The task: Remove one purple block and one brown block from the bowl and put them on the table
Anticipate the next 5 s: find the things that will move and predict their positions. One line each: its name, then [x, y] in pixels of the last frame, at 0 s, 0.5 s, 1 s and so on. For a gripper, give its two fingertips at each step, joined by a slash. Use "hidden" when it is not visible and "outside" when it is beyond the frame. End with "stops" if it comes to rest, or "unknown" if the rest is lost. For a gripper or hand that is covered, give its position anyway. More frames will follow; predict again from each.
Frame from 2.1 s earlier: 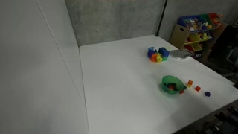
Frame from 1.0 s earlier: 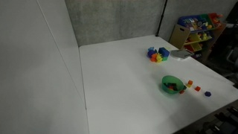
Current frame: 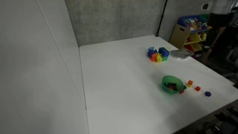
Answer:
gripper: [209, 45]/[205, 52] [202, 49]/[200, 56] [191, 59]/[191, 65] [183, 68]/[183, 74] [182, 70]/[182, 76] [177, 75]/[177, 81] [174, 79]/[173, 84] [172, 81]/[172, 87] [168, 82]/[170, 89] [166, 81]/[168, 88] [165, 83]/[168, 89]

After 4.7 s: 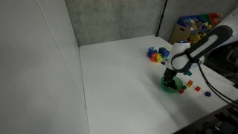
purple block: [165, 85] [166, 85] [167, 83] [172, 81] [184, 78] [192, 83] [193, 89] [193, 91] [190, 94] [189, 95] [189, 95]
brown block: [168, 85] [169, 84] [170, 83] [175, 80] [187, 77] [194, 82] [195, 88] [195, 89] [192, 90] stops
gripper: [165, 81]/[168, 89] [166, 85]/[168, 89] [166, 83]/[168, 87] [172, 79]/[174, 84] [185, 77]/[186, 81] [195, 83]/[196, 87] [195, 88]/[196, 92] [194, 90]/[195, 94] [193, 88]/[196, 95] [195, 81]/[197, 88] [200, 71]/[198, 77]

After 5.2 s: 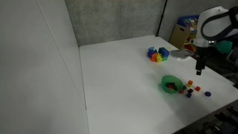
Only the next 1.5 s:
gripper: [203, 69]/[199, 75] [212, 62]/[205, 67] [230, 50]/[219, 54] outside/[237, 41]

